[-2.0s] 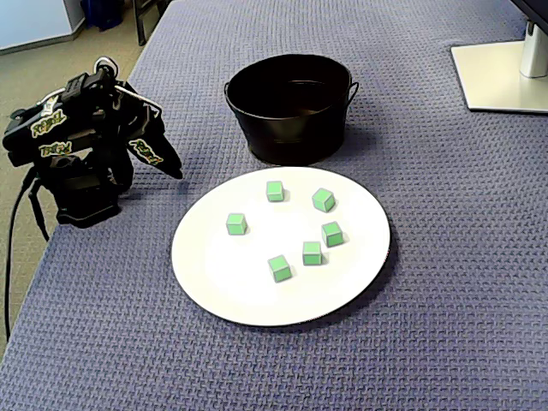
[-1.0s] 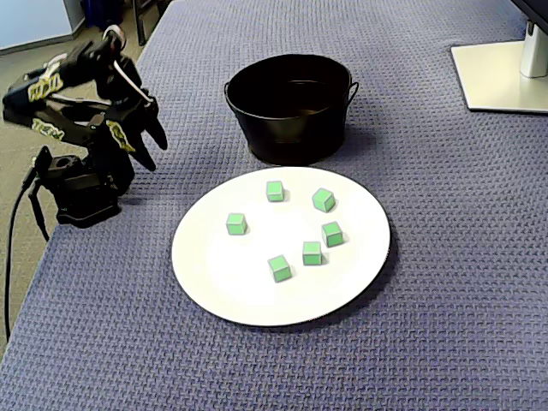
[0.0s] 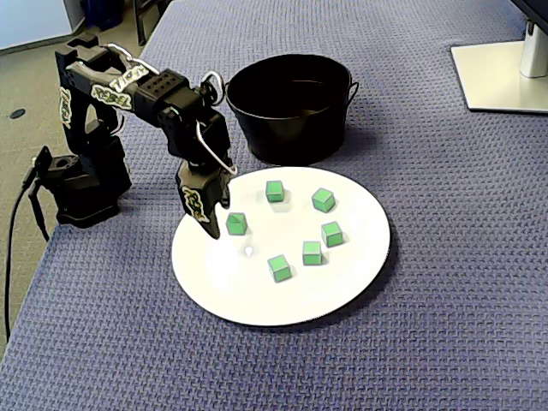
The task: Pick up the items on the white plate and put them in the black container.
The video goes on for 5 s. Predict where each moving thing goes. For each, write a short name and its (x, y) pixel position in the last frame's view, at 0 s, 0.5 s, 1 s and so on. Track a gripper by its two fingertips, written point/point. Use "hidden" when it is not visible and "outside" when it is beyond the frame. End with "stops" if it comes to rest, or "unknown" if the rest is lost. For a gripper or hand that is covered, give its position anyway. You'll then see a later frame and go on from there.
green cube: (236, 223) (238, 223) (237, 222) (232, 217) (228, 212) (226, 135) (253, 32) (266, 80) hidden hidden hidden
gripper: (219, 243)/(229, 227) (224, 243)/(233, 226) (236, 242)/(248, 226) (234, 242)/(246, 227) (233, 241)/(235, 239) (220, 149)/(223, 147) (256, 45)/(257, 43) (267, 94)/(269, 92) (264, 89)/(290, 65) (235, 164)/(271, 163) (243, 200)/(280, 205)

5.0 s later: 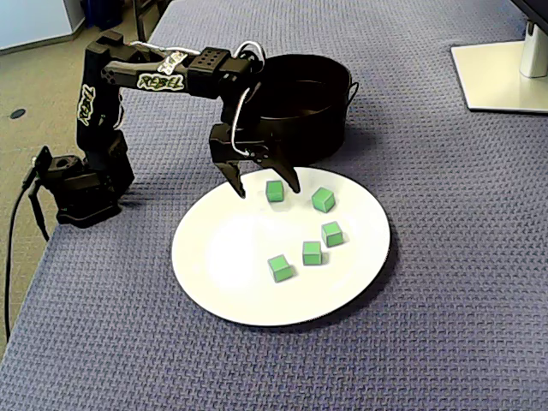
green cube: (275, 191) (275, 191) (275, 191) (265, 193) (244, 98) (268, 65) (277, 122) hidden hidden hidden hidden
gripper: (243, 200)/(280, 205) (249, 197)/(284, 199) (255, 203)/(270, 203) (255, 204)/(258, 204) (237, 109)/(240, 108) (270, 76)/(271, 74) (270, 94)/(282, 78) (294, 133)/(321, 107) (305, 205)/(335, 183) (315, 225)/(341, 205) (318, 228)/(339, 212)

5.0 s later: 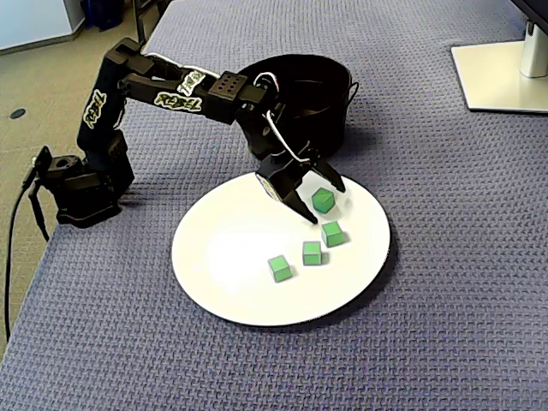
green cube: (323, 200) (323, 200) (320, 199) (307, 171) (271, 54) (282, 53) (317, 115) (322, 115) stops
gripper: (318, 228)/(339, 212) (311, 216)/(323, 207) (311, 214)/(313, 212) (304, 197)/(306, 195) (255, 28)/(256, 25) (269, 81)/(270, 79) (269, 88)/(287, 66) (251, 202)/(265, 183) (268, 272)/(276, 251) (280, 289)/(290, 268) (284, 293)/(290, 280)

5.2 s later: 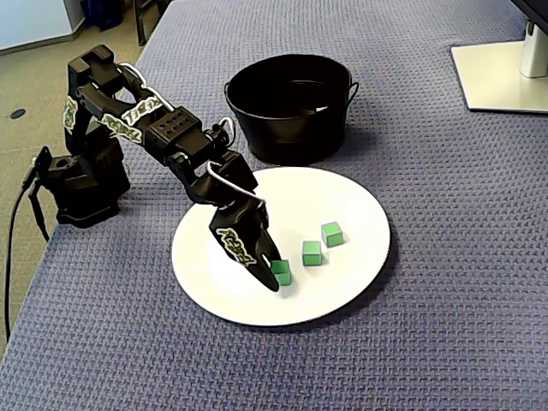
green cube: (280, 272) (281, 277) (282, 221) (283, 165) (291, 149) (299, 133) (307, 116) stops
gripper: (283, 294)/(289, 282) (282, 295)/(286, 288) (282, 295)/(283, 293) (284, 185)/(286, 182) (273, 59)/(274, 56) (266, 109)/(268, 107) (267, 104)/(300, 80) (256, 206)/(300, 201) (279, 257)/(322, 254) (283, 267)/(315, 265) (284, 267)/(302, 265)

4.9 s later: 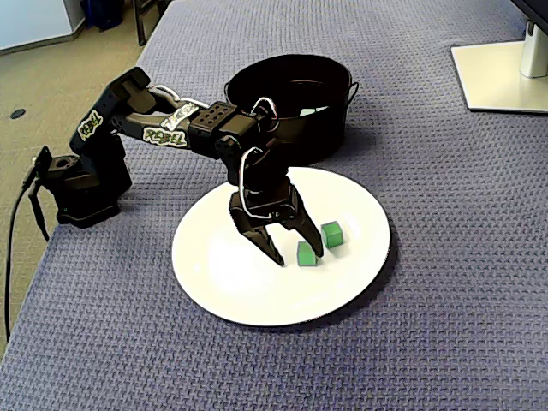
green cube: (307, 253) (298, 253) (287, 242) (259, 178) (248, 73) (264, 76) (289, 120) stops
gripper: (283, 267)/(304, 266) (284, 266)/(293, 265) (283, 264)/(286, 264) (240, 160)/(243, 159) (237, 23)/(237, 21) (268, 80)/(269, 77) (269, 100)/(270, 94) (301, 221)/(307, 205) (324, 255)/(334, 227) (341, 250)/(350, 228) (343, 250)/(350, 230)

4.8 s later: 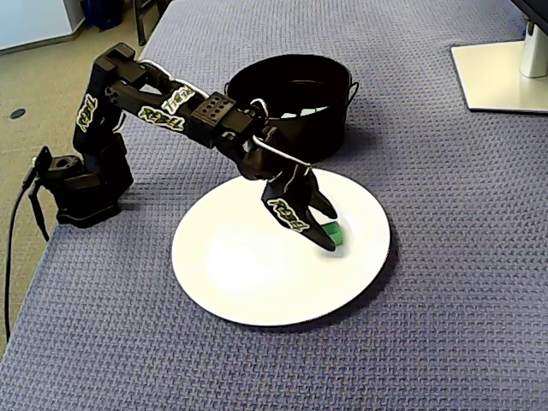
green cube: (332, 234) (332, 235) (330, 239) (274, 82) (261, 0) (283, 79) hidden hidden hidden hidden hidden
gripper: (341, 251)/(350, 230) (342, 250)/(345, 243) (338, 252)/(339, 249) (269, 77)/(271, 73) (267, 11)/(268, 8) (282, 102)/(284, 100) (275, 61)/(292, 33) (237, 54)/(241, 38) (242, 136)/(245, 124) (239, 155)/(243, 143) (235, 149)/(237, 139)

